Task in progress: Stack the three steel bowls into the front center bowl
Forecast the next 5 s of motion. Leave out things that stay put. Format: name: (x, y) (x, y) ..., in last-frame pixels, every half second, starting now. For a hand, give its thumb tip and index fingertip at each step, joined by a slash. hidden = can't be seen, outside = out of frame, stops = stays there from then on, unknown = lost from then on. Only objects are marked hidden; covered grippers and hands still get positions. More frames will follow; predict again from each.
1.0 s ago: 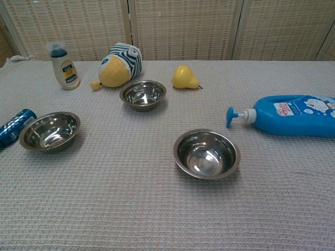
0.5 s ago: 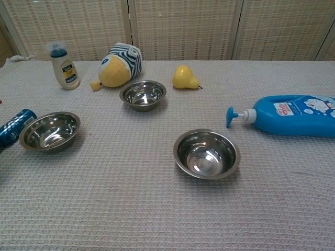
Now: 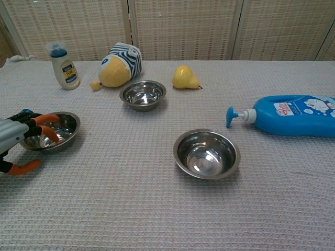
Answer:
steel bowl: (50, 132) (72, 132) (159, 107) (197, 137) (217, 152) (220, 154) stops
steel bowl: (207, 154) (207, 154) (207, 154) (211, 154) (217, 155) stops
steel bowl: (143, 96) (143, 96) (143, 96) (143, 96) (143, 96) (143, 96) (143, 96) (143, 96) (143, 96) (143, 97) (178, 89)
left robot hand: (40, 162)/(57, 141) (53, 123)/(61, 130) (138, 94)/(148, 105) (176, 122)/(186, 131) (198, 156)/(215, 130) (133, 155)/(154, 108) (53, 138)/(72, 92) (2, 125)/(16, 77) outside outside outside
right robot hand: outside outside outside outside outside outside (197, 95)/(179, 62) (177, 102)/(166, 78) (153, 113)/(148, 99) (149, 103)/(148, 98) (190, 94)/(188, 89)

